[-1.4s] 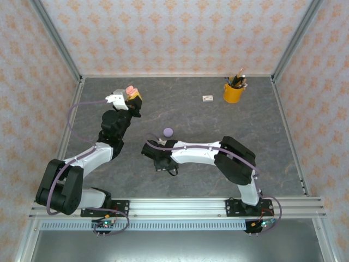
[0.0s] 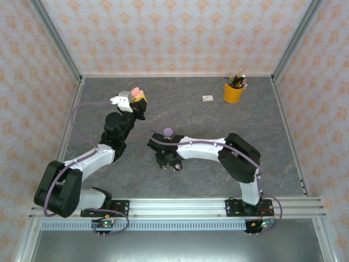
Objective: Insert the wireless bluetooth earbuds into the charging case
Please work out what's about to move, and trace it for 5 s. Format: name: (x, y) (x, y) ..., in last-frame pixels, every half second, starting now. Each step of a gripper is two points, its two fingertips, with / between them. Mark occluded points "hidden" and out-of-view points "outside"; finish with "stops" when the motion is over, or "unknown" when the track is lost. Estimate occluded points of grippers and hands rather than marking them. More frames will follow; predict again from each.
pink charging case: (137, 93) (137, 94) (137, 95) (137, 97) (136, 97) (136, 98) (138, 99) (149, 107) (160, 115) (169, 120) (176, 118)
robot's left gripper: (140, 95)/(143, 95) (139, 95)/(143, 95) (139, 97)/(143, 97) (139, 98)/(143, 99) (139, 99)/(142, 100) (139, 99)/(142, 100) (139, 99)/(142, 99) (141, 105)/(145, 105) (157, 114)/(159, 116) (173, 124)/(175, 127) (177, 120)/(180, 123)
robot's right gripper: (164, 163)/(167, 162) (163, 158)/(171, 157) (176, 160)/(184, 161) (174, 163)/(182, 165) (175, 166)/(180, 167) (176, 167)/(179, 167) (177, 167)/(180, 167) (181, 158)/(183, 157) (189, 137)/(192, 137) (193, 121)/(197, 120) (191, 112)/(195, 112)

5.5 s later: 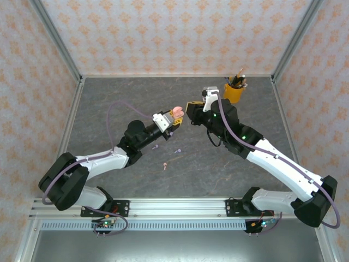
pink charging case: (178, 112) (177, 111) (177, 110) (176, 110) (176, 110) (176, 111) (176, 111) (176, 111) (176, 111) (176, 108) (175, 106)
robot's left gripper: (179, 113)/(181, 117) (179, 111)/(181, 115) (179, 111)/(181, 115) (179, 111)/(181, 115) (179, 112)/(181, 116) (178, 113)/(181, 116) (179, 113)/(181, 116) (178, 113)/(181, 116) (177, 112)/(180, 116) (177, 112)/(180, 116) (177, 106)/(180, 110)
robot's right gripper: (189, 104)/(192, 104) (185, 102)/(188, 102) (183, 104)/(186, 103) (181, 105)/(184, 104) (181, 106)/(184, 105) (182, 106)/(185, 106) (182, 107)/(184, 107) (180, 108)/(182, 108) (177, 111)/(179, 110) (173, 113)/(181, 110) (183, 113)/(194, 111)

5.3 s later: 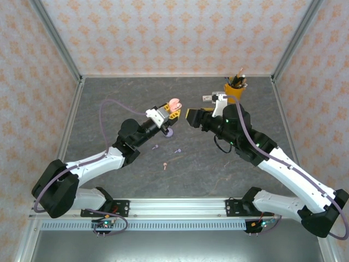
pink charging case: (174, 105) (165, 103) (149, 99) (134, 95) (133, 95) (131, 95) (131, 95) (132, 96) (135, 98) stops
pink earbud: (178, 105) (168, 103) (152, 99) (137, 96) (135, 96) (134, 96) (134, 96) (134, 97) (138, 99) stops
robot's left gripper: (176, 106)/(179, 109) (166, 103)/(170, 106) (145, 96)/(149, 97) (136, 96)/(141, 97) (134, 96)/(138, 97) (134, 95)/(138, 96) (134, 96)/(138, 96) (135, 96)/(139, 97) (138, 99)/(142, 100) (139, 100)/(143, 101) (141, 100)/(145, 102)
robot's right gripper: (189, 110)/(200, 110) (185, 125)/(195, 126) (171, 160)/(180, 161) (159, 162)/(169, 164) (161, 163)/(169, 164) (163, 163)/(169, 164) (165, 164)/(169, 164) (174, 162)/(176, 162) (182, 157)/(184, 156) (183, 165)/(185, 164) (180, 165)/(189, 163)

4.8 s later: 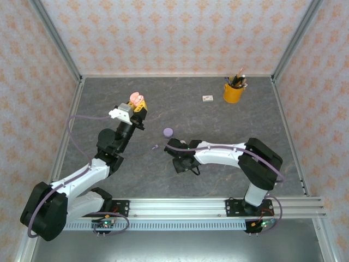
pink charging case: (136, 99) (138, 99) (139, 99) (139, 99) (139, 100) (140, 100) (147, 103) (165, 110) (176, 112) (181, 111) (181, 111)
pink earbud: (139, 99) (141, 100) (141, 100) (141, 100) (142, 100) (143, 101) (149, 104) (168, 111) hidden hidden hidden
robot's left gripper: (139, 100)/(143, 101) (141, 100)/(145, 102) (141, 100)/(145, 102) (141, 100)/(145, 101) (141, 100)/(145, 101) (142, 101)/(146, 102) (147, 104)/(151, 105) (167, 114)/(170, 117) (183, 113)/(185, 116) stops
robot's right gripper: (180, 167)/(188, 163) (179, 163)/(188, 163) (180, 164)/(187, 164) (181, 165)/(187, 165) (182, 165)/(185, 165) (184, 161)/(187, 161) (189, 139)/(192, 140) (194, 111)/(197, 111) (187, 104)/(190, 103) (184, 107)/(187, 106) (185, 106)/(188, 105)

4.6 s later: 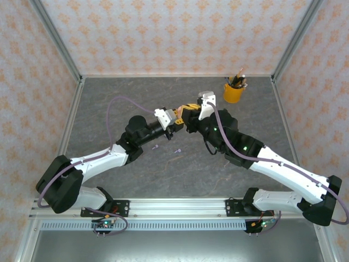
pink charging case: (182, 111) (181, 111) (181, 111) (181, 111) (181, 111) (181, 110) (183, 113) (185, 116) (189, 117) (201, 110) (207, 106)
robot's left gripper: (184, 114)/(187, 117) (185, 114)/(187, 118) (184, 113)/(187, 117) (184, 113)/(186, 117) (184, 113)/(186, 117) (183, 112)/(186, 116) (183, 111)/(186, 115) (185, 114)/(187, 117) (190, 117)/(192, 120) (200, 109)/(202, 110) (208, 115)/(211, 115)
robot's right gripper: (184, 107)/(187, 106) (184, 107)/(187, 106) (182, 108)/(185, 108) (181, 109)/(184, 108) (179, 110)/(182, 109) (175, 111)/(186, 107) (189, 84)/(197, 85) (182, 99)/(187, 100) (194, 112)/(199, 113) (214, 118)/(221, 121) (214, 120)/(221, 123)

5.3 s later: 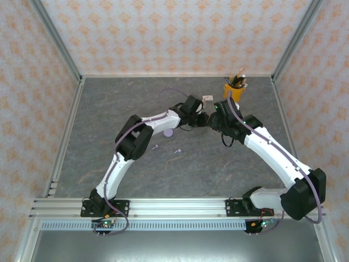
robot's left gripper: (206, 123)/(209, 122) (202, 123)/(212, 122) (181, 107)/(194, 105) (145, 95)/(163, 92) (122, 98)/(141, 91) (114, 105)/(131, 95) (114, 106)/(131, 95) (114, 106)/(131, 95) (112, 108)/(128, 97) stops
robot's right gripper: (213, 121)/(221, 124) (213, 121)/(224, 125) (212, 119)/(223, 124) (183, 118)/(195, 120) (167, 122)/(178, 122) (162, 129)/(172, 129) (164, 136)/(174, 136) (163, 127)/(175, 128) (163, 132)/(176, 132) stops

